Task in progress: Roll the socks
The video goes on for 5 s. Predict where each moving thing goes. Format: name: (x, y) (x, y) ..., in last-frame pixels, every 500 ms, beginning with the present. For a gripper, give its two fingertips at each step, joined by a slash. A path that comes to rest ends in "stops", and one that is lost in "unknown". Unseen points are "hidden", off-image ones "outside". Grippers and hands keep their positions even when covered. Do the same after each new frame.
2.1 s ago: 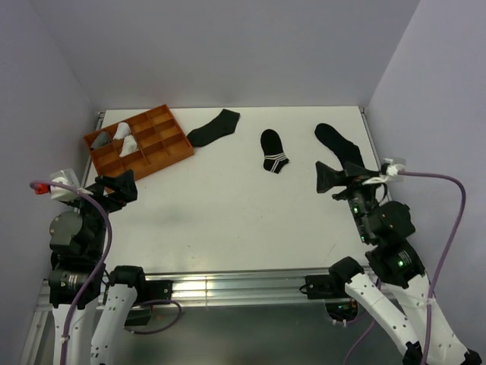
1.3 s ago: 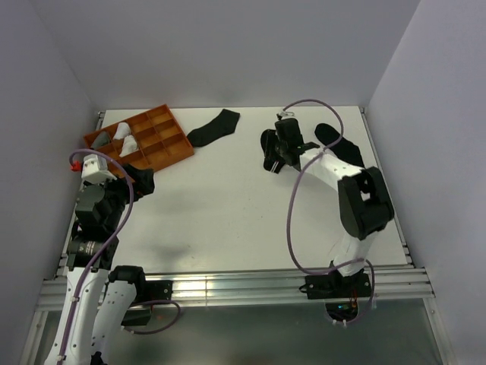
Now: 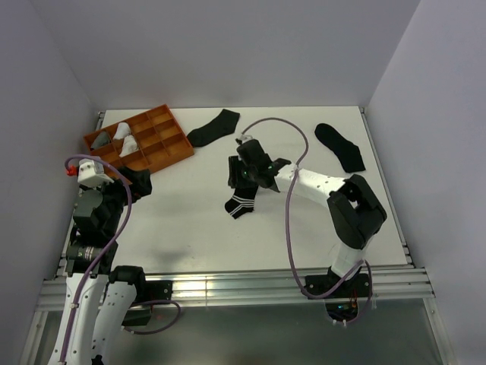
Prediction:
black sock with white stripes: (243, 195) (243, 195) (246, 199) (247, 201) (247, 201) (247, 201) (246, 201) (245, 201) (237, 206) (229, 212) (230, 212)
robot's left gripper: (122, 179)/(147, 169) (125, 179)/(149, 170) (127, 179)/(152, 171) (128, 179)/(153, 172) (128, 179)/(153, 172) (128, 179)/(153, 172) (129, 180)/(153, 172) (130, 180)/(154, 172) (142, 182)/(164, 173) (173, 203)/(190, 195) (194, 215)/(207, 209)
robot's right gripper: (230, 183)/(240, 182) (251, 173)/(257, 172) (264, 190)/(272, 190) (239, 198)/(253, 191) (229, 222)/(240, 210) (224, 218)/(233, 207) (223, 220)/(231, 210) (225, 216)/(227, 213) (220, 222)/(220, 222) (213, 224)/(213, 224) (214, 222)/(214, 222)

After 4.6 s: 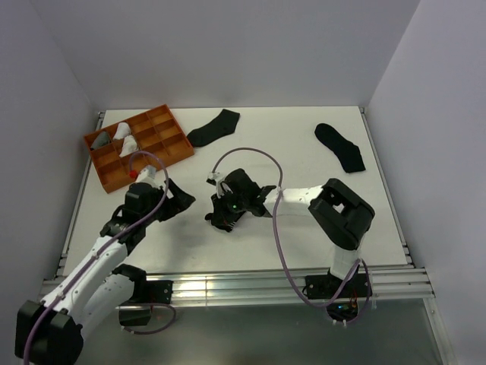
robot's left gripper: (177, 206)/(194, 198) (195, 216)/(208, 210) (202, 218)/(211, 214) (207, 217)/(207, 217) (208, 216)/(208, 216) (195, 220)/(213, 213) (204, 221)/(214, 216) (213, 216)/(216, 214) (212, 216)/(212, 216) stops
robot's right gripper: (213, 222)/(213, 222) (214, 222)/(214, 222) (215, 222)/(215, 222) (216, 220)/(216, 220) (221, 219)/(221, 219) (222, 218)/(222, 218) (221, 217)/(221, 217) (220, 217)/(220, 217) (218, 214)/(221, 213) (213, 213)/(214, 212) (214, 221)/(215, 221)

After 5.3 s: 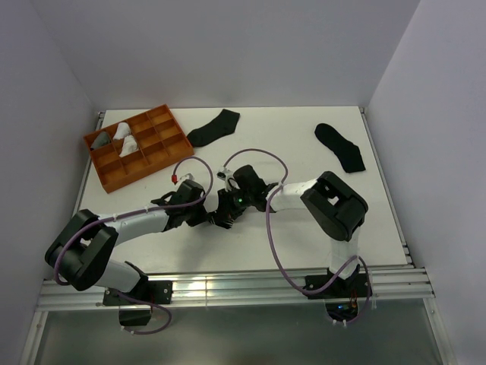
robot's left gripper: (209, 217)/(209, 217) (208, 218)/(208, 218) (207, 218)/(207, 218) (202, 218)/(207, 216) (201, 221)/(205, 219) (202, 221)/(205, 219) (203, 221)/(206, 219) (202, 221)/(206, 219) (196, 222)/(209, 214) (202, 223)/(209, 219) (207, 220)/(207, 220)

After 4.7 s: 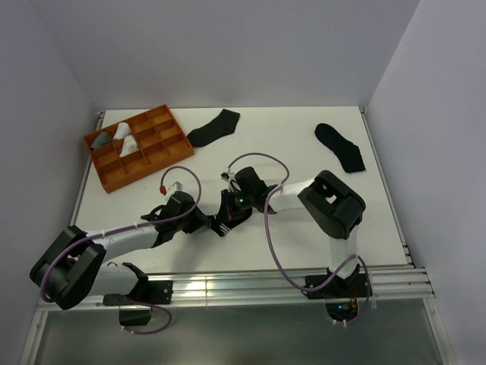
robot's left gripper: (205, 222)/(209, 219) (208, 219)/(208, 219) (208, 219)/(208, 219) (206, 221)/(206, 221) (206, 221)/(206, 221) (204, 223)/(204, 223) (203, 221)/(207, 217) (206, 226)/(214, 217) (213, 232)/(220, 224) (215, 228)/(221, 222) (221, 223)/(224, 220)
robot's right gripper: (216, 221)/(216, 221) (217, 220)/(218, 220) (217, 223)/(223, 217) (207, 233)/(213, 224) (212, 233)/(216, 225) (213, 229)/(213, 229) (220, 226)/(220, 226) (223, 230)/(223, 230) (226, 226)/(226, 226) stops

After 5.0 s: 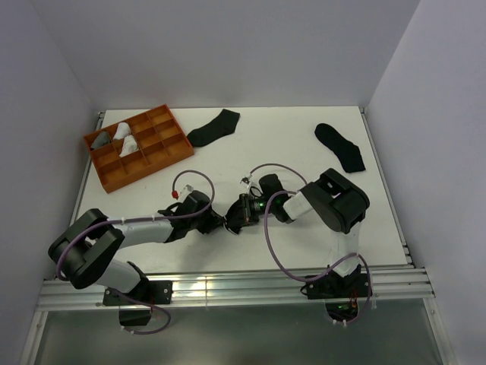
black sock with white stripes: (233, 216) (232, 215) (230, 213) (227, 209) (224, 208) (217, 214) (217, 214) (217, 214) (219, 214) (222, 215) (224, 214)
robot's left gripper: (221, 223)/(224, 220) (224, 219)/(226, 218) (223, 220)/(226, 218) (214, 222)/(216, 220) (209, 220)/(213, 217) (192, 219)/(208, 205) (190, 229)/(206, 215) (197, 232)/(207, 221) (203, 225)/(207, 220) (207, 222)/(211, 219) (210, 221)/(215, 219)
robot's right gripper: (228, 226)/(228, 226) (229, 215)/(234, 212) (229, 230)/(234, 226) (223, 228)/(228, 223) (222, 221)/(222, 221) (214, 225)/(214, 225) (217, 226)/(217, 226) (215, 227)/(215, 227) (215, 227)/(215, 227) (219, 224)/(225, 221) (218, 230)/(225, 222)

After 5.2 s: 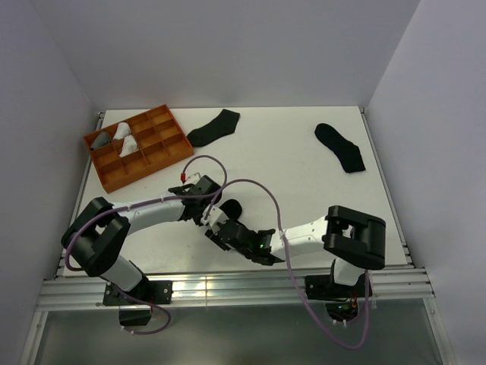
robot's left gripper: (210, 221)/(215, 219) (210, 221)/(215, 219) (203, 219)/(216, 212) (189, 210)/(203, 196) (197, 224)/(209, 211) (205, 220)/(215, 208) (211, 216)/(214, 212) (210, 215)/(214, 213) (213, 214)/(217, 212) (214, 214)/(218, 212) (207, 217)/(218, 212)
robot's right gripper: (215, 233)/(221, 225) (219, 229)/(223, 224) (219, 225)/(219, 225) (219, 223)/(219, 223) (220, 220)/(220, 220) (222, 221)/(222, 221) (222, 221)/(222, 221) (226, 218)/(230, 216) (219, 222)/(226, 215) (222, 225)/(226, 220) (221, 224)/(221, 224)

